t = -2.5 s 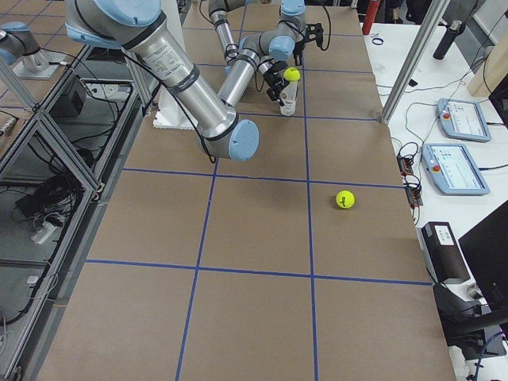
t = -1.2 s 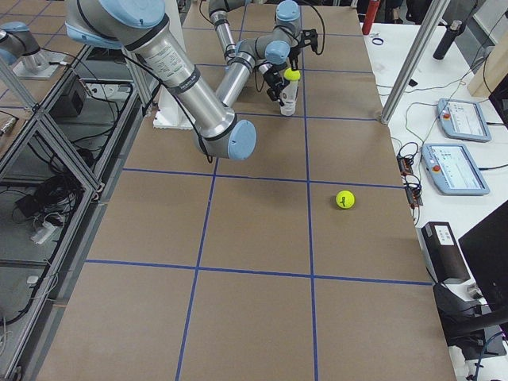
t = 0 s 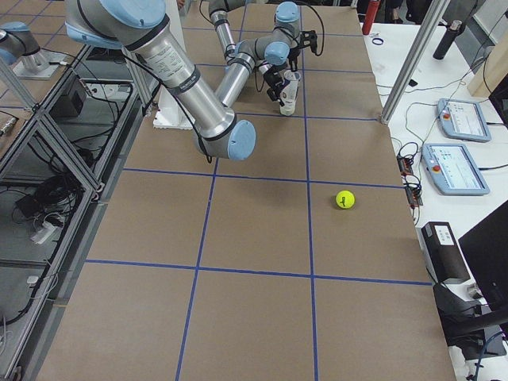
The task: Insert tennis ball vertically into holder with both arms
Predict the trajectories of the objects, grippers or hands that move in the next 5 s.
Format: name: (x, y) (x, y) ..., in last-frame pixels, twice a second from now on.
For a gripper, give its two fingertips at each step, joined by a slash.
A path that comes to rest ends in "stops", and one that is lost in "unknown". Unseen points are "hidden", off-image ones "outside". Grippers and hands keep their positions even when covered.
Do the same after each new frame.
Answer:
robot's right gripper: (294, 71)/(294, 71) (294, 65)/(295, 73) (299, 60)/(301, 77) (321, 86)/(323, 102) (339, 144)/(346, 160) (341, 184)/(350, 201) (340, 185)/(349, 203) (339, 188)/(349, 205) (342, 192)/(351, 209) stops

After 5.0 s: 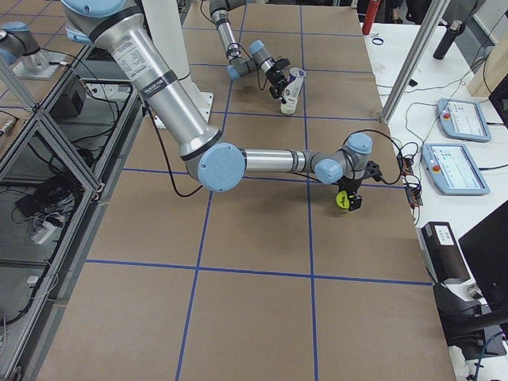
yellow tennis ball with black logo: (344, 199) (347, 196) (356, 166) (357, 138) (348, 108) (333, 77) (324, 74) (315, 71) (306, 68) (302, 68) (299, 69)
robot's right gripper: (341, 193)/(351, 210) (343, 195)/(350, 207) (352, 166)/(359, 178) (355, 119)/(358, 132) (347, 96)/(348, 110) (332, 72)/(332, 85) (318, 57)/(317, 70) (309, 57)/(308, 70) (306, 62)/(305, 75) (305, 64)/(304, 77) (300, 64)/(299, 76)

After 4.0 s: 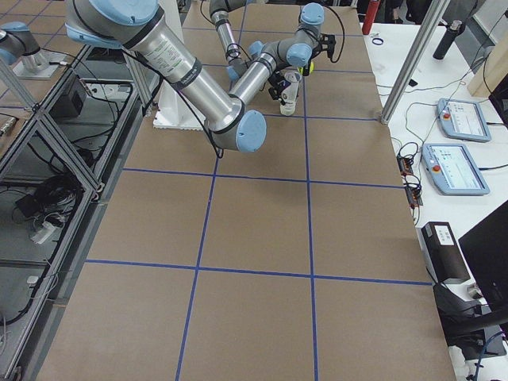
yellow tennis ball with black logo: (306, 67) (302, 68) (299, 69) (295, 71) (293, 77) (291, 85) (290, 94) (290, 95) (290, 95) hidden (290, 95)
robot's left gripper: (297, 98)/(285, 105) (296, 98)/(284, 105) (296, 98)/(284, 105) (296, 98)/(284, 105) (296, 98)/(284, 105) (296, 98)/(284, 105) (296, 98)/(284, 105) (292, 93)/(280, 99) (286, 83)/(273, 89) (301, 68)/(290, 74) (321, 44)/(315, 53)
robot's right gripper: (306, 62)/(305, 75) (305, 64)/(304, 77) (299, 64)/(299, 76) (297, 65)/(297, 77) (295, 61)/(294, 78) (293, 59)/(293, 77) (293, 60)/(292, 77) (293, 61)/(292, 79) (296, 67)/(295, 84) (311, 88)/(310, 106) (329, 133)/(331, 152)

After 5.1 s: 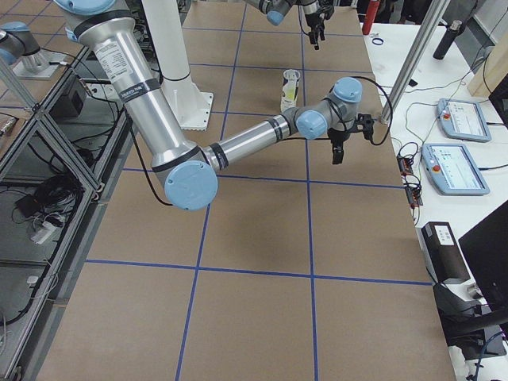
robot's left gripper: (322, 42)/(316, 50) (325, 25)/(319, 35) (319, 12)/(314, 22) outside/(301, 5) outside/(296, 1) outside/(297, 0) outside/(297, 0) outside/(297, 0) outside/(295, 1) outside outside
robot's right gripper: (333, 144)/(335, 164) (337, 179)/(341, 200) (330, 202)/(336, 225) (319, 225)/(324, 248) (308, 228)/(310, 254) (305, 230)/(304, 257) (291, 225)/(288, 251) (288, 228)/(287, 255) (290, 230)/(290, 257) (291, 228)/(292, 256) (292, 226)/(292, 253)

